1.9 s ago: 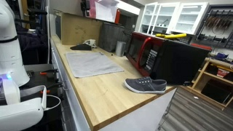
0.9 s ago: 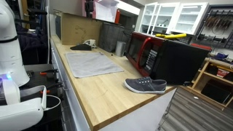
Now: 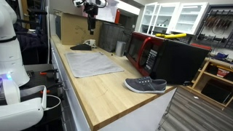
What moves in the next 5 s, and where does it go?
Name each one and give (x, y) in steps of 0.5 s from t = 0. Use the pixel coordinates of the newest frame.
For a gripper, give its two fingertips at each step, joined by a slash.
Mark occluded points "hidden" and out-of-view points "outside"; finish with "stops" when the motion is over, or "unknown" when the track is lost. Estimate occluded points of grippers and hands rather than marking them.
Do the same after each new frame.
gripper: (92, 35)/(90, 31) (90, 53)/(88, 47) (88, 56)/(86, 49) (88, 55)/(87, 48) (90, 54)/(89, 48) (94, 59)/(94, 53) (96, 66)/(97, 60) (92, 69)/(91, 61) (86, 74)/(87, 65) (82, 75)/(83, 66) (80, 78)/(82, 68)

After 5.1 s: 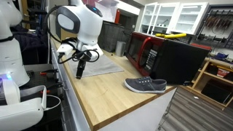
grey towel: (92, 64) (92, 64) (92, 64) (93, 63) (93, 62) (93, 61) (91, 59) (89, 58) stops
gripper: (79, 78)/(81, 68) (79, 78)/(81, 72) (81, 75)/(81, 75) (87, 68)/(87, 67) (91, 60)/(91, 59) (90, 54)/(90, 54) (86, 50)/(86, 50) (80, 48)/(80, 48) (75, 47)/(75, 47) (71, 49)/(71, 49) (71, 50)/(68, 49)

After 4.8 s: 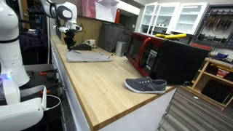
gripper: (71, 50)/(69, 49) (77, 47)/(73, 44) (87, 45)/(84, 40) (86, 45)/(83, 40) (91, 44)/(89, 39) (99, 48)/(98, 42) (104, 54)/(103, 47) (105, 59)/(105, 52) (105, 60)/(105, 54) (105, 60)/(105, 53) (105, 59)/(104, 55)

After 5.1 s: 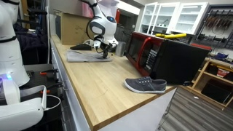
gripper: (104, 58)/(104, 56) (104, 55)/(104, 54) (101, 50)/(101, 49) (99, 47)/(99, 46) (102, 47)/(101, 47) (103, 47)/(102, 43) (101, 44)/(99, 38) (89, 54)/(88, 48) (84, 55)/(83, 48) (81, 55)/(81, 48) (75, 56)/(77, 48)

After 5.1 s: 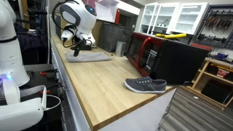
grey towel: (88, 56) (88, 56) (88, 56) (88, 56) (88, 56) (88, 56) (88, 56) (89, 55) (90, 54) (92, 53) (96, 53)
gripper: (75, 56)/(77, 48) (74, 59)/(76, 50) (71, 63)/(72, 55) (71, 63)/(72, 55) (72, 62)/(72, 54) (72, 62)/(72, 55) (71, 61)/(71, 59) (73, 57)/(73, 56) (81, 48)/(81, 47) (90, 43)/(91, 42) (100, 43)/(100, 43)

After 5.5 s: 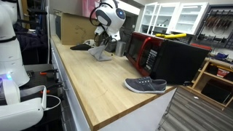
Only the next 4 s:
gripper: (105, 44)/(105, 44) (107, 48)/(109, 45) (110, 47)/(112, 40) (104, 44)/(104, 37) (98, 50)/(98, 43) (98, 54)/(97, 48) (99, 54)/(98, 52) (99, 54)/(99, 53) (102, 49)/(99, 45)

